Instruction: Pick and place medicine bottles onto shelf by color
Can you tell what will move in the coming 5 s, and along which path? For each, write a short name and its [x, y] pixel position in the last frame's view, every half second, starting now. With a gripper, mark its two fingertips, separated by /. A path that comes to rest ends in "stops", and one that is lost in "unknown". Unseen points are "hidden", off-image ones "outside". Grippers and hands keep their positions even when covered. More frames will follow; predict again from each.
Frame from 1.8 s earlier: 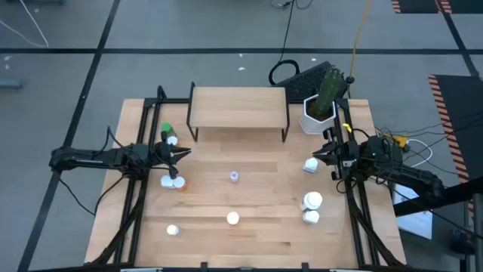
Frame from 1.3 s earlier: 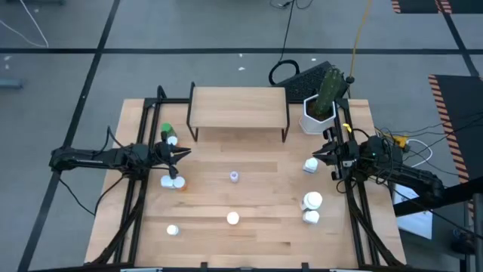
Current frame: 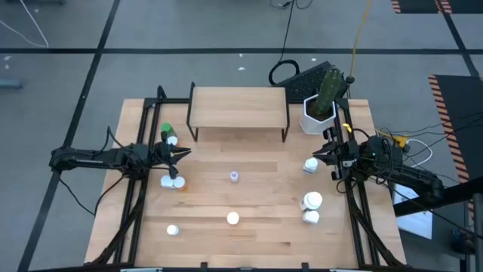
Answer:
robot's left gripper: [191, 150]/[192, 152] [191, 150]/[192, 151] [192, 150]/[192, 151] [189, 142]/[190, 144] [188, 135]/[189, 137] [194, 134]/[197, 141] [199, 128]/[203, 135] [202, 131]/[205, 139] [204, 143]/[206, 150] [204, 140]/[206, 148] [204, 138]/[206, 145]
robot's right gripper: [311, 156]/[311, 155] [311, 156]/[311, 155] [311, 153]/[311, 152] [311, 146]/[311, 145] [309, 130]/[309, 130] [295, 144]/[297, 137] [289, 136]/[293, 126] [288, 137]/[291, 127] [301, 154]/[304, 143] [309, 166]/[314, 153] [309, 169]/[315, 156]

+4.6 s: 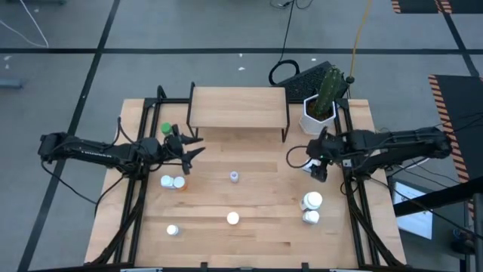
white bottle with blue label: [310, 165] [310, 165] [310, 165] [310, 165] [310, 164] [291, 153] [272, 115] [274, 105] [275, 95] stops
robot's left gripper: [204, 139]/[206, 147] [204, 138]/[206, 145] [202, 134]/[205, 141] [202, 134]/[205, 142] [202, 134]/[205, 142] [202, 134]/[205, 142] [202, 135]/[205, 142] [202, 134]/[205, 141] [201, 127]/[204, 135] [201, 128]/[204, 135] [202, 132]/[205, 139]
robot's right gripper: [309, 168]/[314, 154] [308, 169]/[313, 156] [309, 167]/[313, 157] [308, 169]/[312, 158] [309, 166]/[311, 159] [292, 153]/[293, 145] [272, 117]/[271, 107] [276, 93]/[276, 84] [275, 93]/[275, 84] [274, 92]/[274, 80] [276, 101]/[278, 90]

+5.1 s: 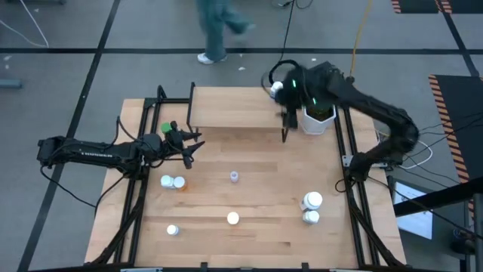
large white bottle with purple label: [311, 201] [311, 201] [311, 201] [311, 201] [303, 194] [282, 158] [270, 115] [273, 105] [275, 101] stops
robot's left gripper: [203, 135]/[205, 142] [216, 151]/[217, 160] [236, 149]/[238, 157] [238, 148]/[239, 157] [238, 148]/[239, 157] [236, 150]/[238, 158] [235, 149]/[237, 157] stops
robot's right gripper: [275, 116]/[276, 105] [291, 174]/[293, 163] [309, 204]/[312, 188] [312, 210]/[315, 193] [311, 202]/[313, 190] [286, 159]/[289, 148] [274, 113]/[279, 102] [277, 108]/[283, 98] [279, 105]/[285, 94] [279, 100]/[285, 88] [288, 109]/[295, 97]

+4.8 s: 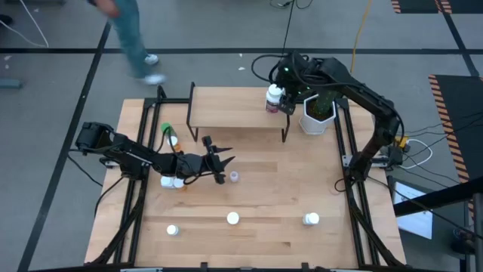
small white square bottle: [310, 219] [310, 219] [310, 219] [310, 219] [310, 219] [310, 219] [309, 218] [297, 191] [279, 140] [274, 114] [274, 114]
robot's left gripper: [232, 148]/[235, 156] [233, 152]/[235, 159] [234, 152]/[236, 160] [239, 180]/[237, 189] [238, 172]/[238, 180] [237, 166]/[237, 174] [237, 166]/[237, 174] [239, 161]/[240, 169] [239, 165]/[239, 174] stops
robot's right gripper: [282, 100]/[288, 88] [292, 135]/[298, 123] [277, 157]/[280, 146] [283, 205]/[280, 192] [303, 227]/[299, 213] [319, 225]/[314, 208] [314, 226]/[311, 212] [298, 210]/[295, 200] [276, 130]/[275, 121] [275, 119]/[274, 111] [275, 119]/[274, 109]

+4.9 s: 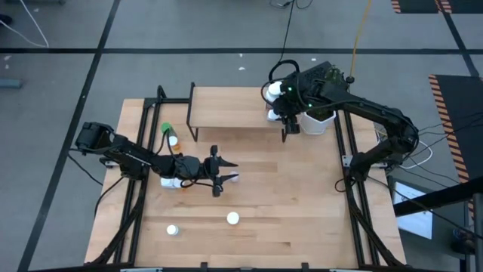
robot's left gripper: [238, 166]/[239, 174] [238, 166]/[239, 174] [235, 160]/[237, 168] [234, 163]/[235, 171] [237, 151]/[239, 161] [236, 158]/[238, 172] [235, 161]/[237, 175] [233, 167]/[234, 181] [236, 168]/[236, 181] [236, 171]/[236, 178] [245, 160]/[247, 168]
robot's right gripper: [275, 119]/[274, 110] [276, 118]/[276, 106] [284, 124]/[286, 112] [276, 161]/[276, 149] [274, 171]/[272, 158] [268, 171]/[267, 157] [258, 180]/[255, 168] [258, 184]/[255, 172] [259, 184]/[256, 172] [258, 182]/[256, 170] [259, 180]/[258, 169]

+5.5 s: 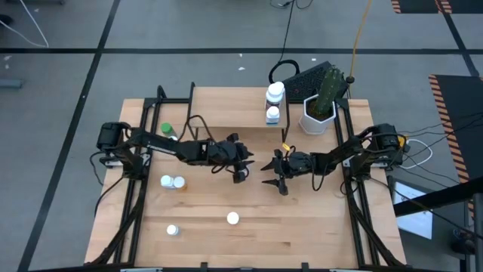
small lilac bottle: hidden [243, 171] [244, 171] [244, 170] [244, 161] [245, 136] [245, 116] hidden hidden [253, 91] [253, 91]
robot's left gripper: [253, 155]/[254, 161] [245, 163]/[246, 178] [245, 162]/[246, 177] [246, 167]/[246, 177] [247, 164]/[248, 172] [247, 148]/[248, 155] [249, 98]/[252, 106] [254, 84]/[257, 90] [253, 86]/[256, 93] [251, 79]/[256, 92] [236, 96]/[240, 109]

